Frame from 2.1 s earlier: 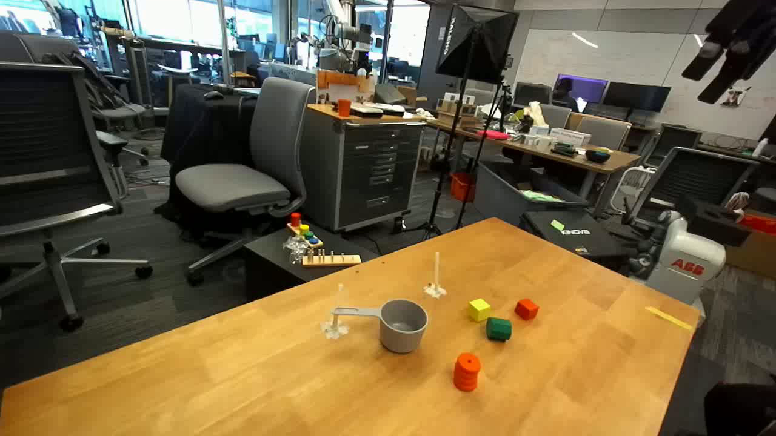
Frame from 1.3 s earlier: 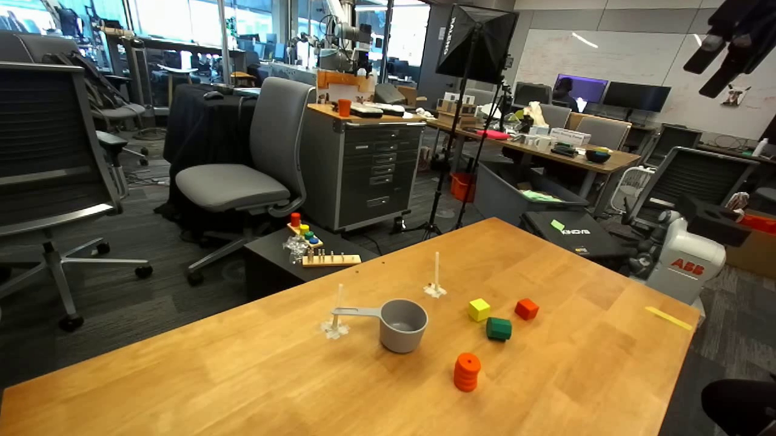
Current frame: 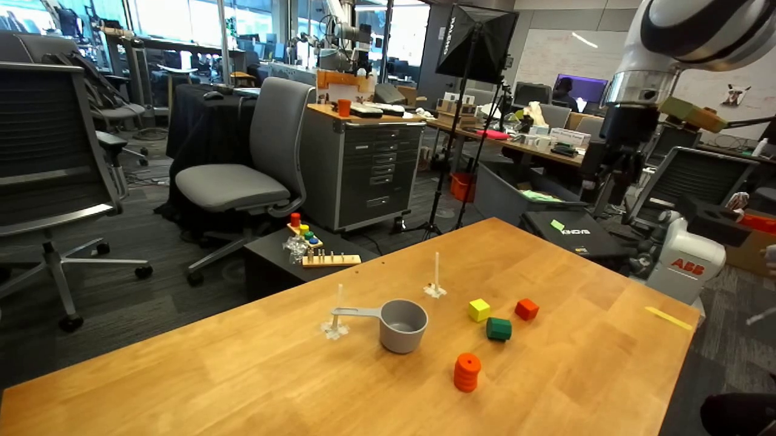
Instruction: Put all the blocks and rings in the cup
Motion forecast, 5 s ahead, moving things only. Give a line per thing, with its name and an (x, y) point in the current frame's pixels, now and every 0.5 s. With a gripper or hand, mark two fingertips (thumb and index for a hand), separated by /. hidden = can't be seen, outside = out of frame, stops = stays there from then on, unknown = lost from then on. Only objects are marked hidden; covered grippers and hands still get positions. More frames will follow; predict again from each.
red block: (526, 309) (526, 309) (526, 309) (526, 309) (526, 309) (526, 309) (527, 309) (524, 304) (510, 279) (494, 256) (469, 263)
human hand: outside outside outside outside outside (769, 332)/(740, 328) (770, 333)/(742, 330) (771, 326)/(745, 325) (771, 288)/(747, 294) (771, 254)/(747, 265) (765, 267)/(737, 274)
gripper: (614, 205)/(589, 203) (612, 215)/(585, 215) (608, 272)/(572, 281) (581, 270)/(547, 281) (556, 279)/(525, 292) (554, 289)/(524, 302) (552, 295)/(524, 310) (543, 304)/(525, 314) (535, 297)/(523, 302) (503, 254)/(490, 257) (468, 245)/(456, 246)

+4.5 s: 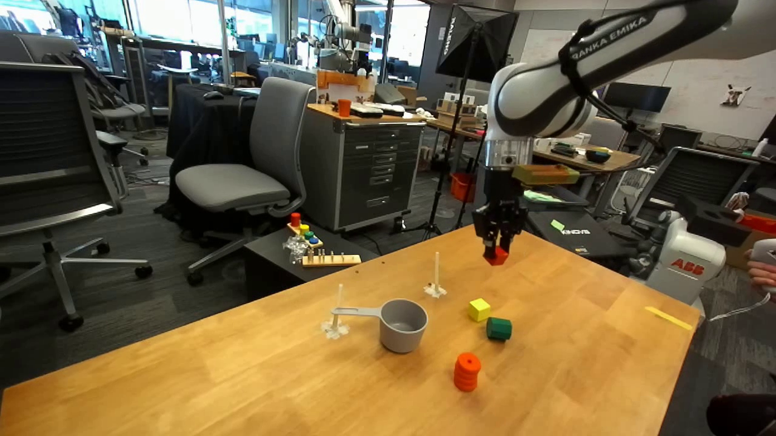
red block: (496, 256) (471, 262) (446, 269) (430, 293) (413, 304) (396, 323) stops
human hand: (771, 253)/(748, 264) (765, 266)/(738, 273) (759, 280)/(727, 282) (750, 286)/(719, 286) (749, 284)/(716, 280) (764, 283)/(728, 276) (766, 301)/(731, 296) (767, 319)/(733, 316) (768, 323)/(732, 320) (766, 327)/(729, 323) (765, 344)/(719, 331)
gripper: (505, 257)/(493, 260) (469, 244)/(457, 245) (455, 270)/(442, 271) (439, 295)/(426, 299) (427, 296)/(412, 300) (444, 275)/(414, 283) (482, 257)/(451, 268) (500, 272)/(469, 283) (510, 289)/(480, 301) (506, 292)/(477, 305) (505, 296)/(476, 309)

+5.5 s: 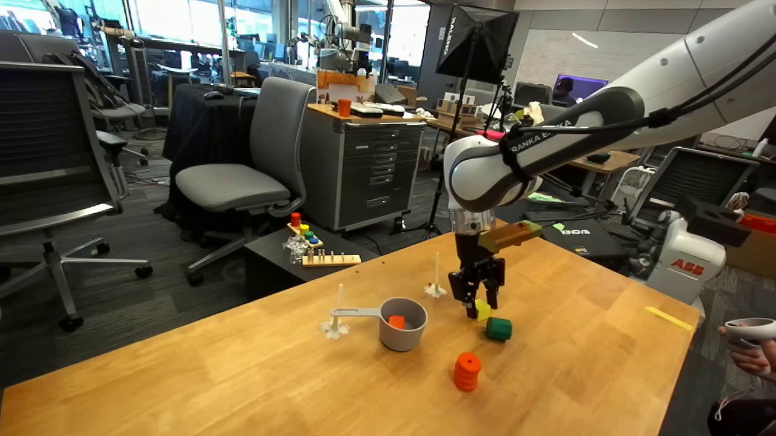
yellow block: (479, 310) (473, 309) (459, 303) (440, 295) (421, 287) (410, 321) stops
human hand: (765, 343)/(720, 331) (771, 311)/(743, 308) (772, 298)/(749, 298) (771, 295)/(747, 294) (770, 292)/(744, 291) (767, 288)/(740, 280) (775, 287)/(761, 283) outside outside outside outside
gripper: (494, 307)/(474, 318) (487, 309)/(476, 315) (459, 302)/(447, 308) (437, 280)/(425, 286) (430, 287)/(417, 293) (428, 305)/(409, 315) (439, 290)/(408, 306) (477, 296)/(447, 310) (498, 318)/(464, 328) (512, 311)/(476, 317) (528, 322)/(487, 317)

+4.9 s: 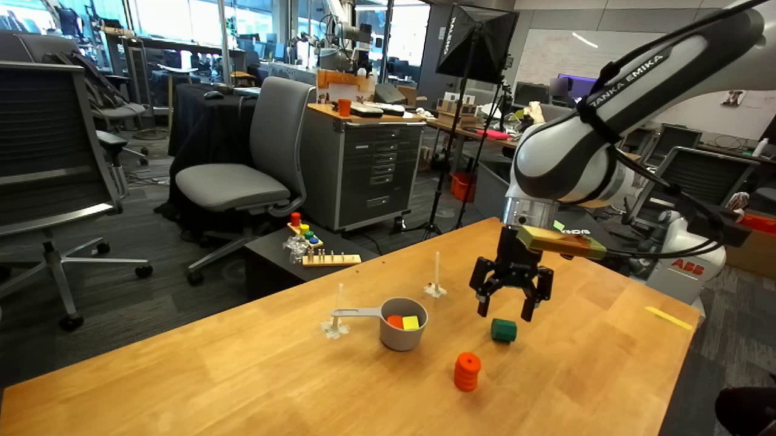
green block: (503, 331) (503, 331) (503, 331) (503, 331) (504, 331) (504, 331) (507, 329) (496, 311) (474, 282) (455, 277) (438, 278)
gripper: (525, 320)/(484, 317) (547, 331)/(504, 325) (550, 332)/(508, 329) (544, 328)/(503, 327) (528, 323)/(489, 320) (530, 336)/(491, 333) (519, 343)/(499, 342) (507, 328)/(489, 327) (479, 288)/(461, 286) (460, 282)/(442, 281) (444, 291)/(427, 292)

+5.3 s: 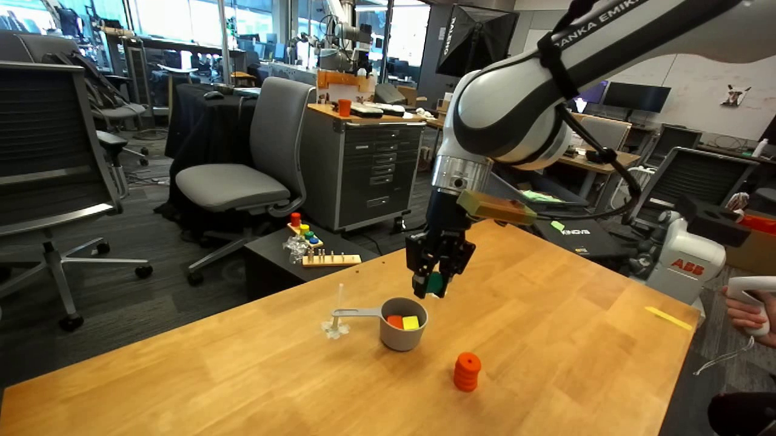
green block: (430, 283) (422, 287) (405, 304) (395, 314) stops
human hand: (752, 292)/(724, 292) (747, 292)/(714, 287) (762, 288)/(735, 284) (771, 286)/(748, 282) outside outside outside outside outside outside outside
gripper: (438, 296)/(421, 297) (429, 300)/(412, 302) (431, 294)/(396, 298) (443, 294)/(406, 298) (470, 294)/(431, 300) (500, 308)/(467, 327) (501, 314)/(474, 339) (496, 325)/(471, 353) (491, 337)/(468, 366) (487, 346)/(467, 376) (490, 353)/(470, 384)

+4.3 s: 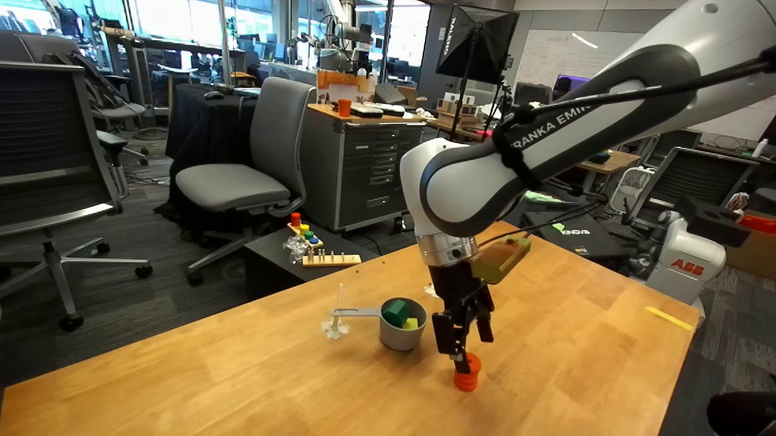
stack of orange rings: (467, 372) (467, 372) (467, 372) (467, 371) (465, 366) (459, 357) stops
gripper: (488, 341)/(466, 371) (489, 351)/(469, 382) (490, 355)/(471, 386) (490, 356)/(472, 388) (486, 366)/(476, 384) (479, 369)/(478, 370) (483, 362)/(479, 368) (486, 346)/(472, 369) (485, 316)/(467, 342) (479, 320)/(462, 346) (477, 325)/(460, 352)

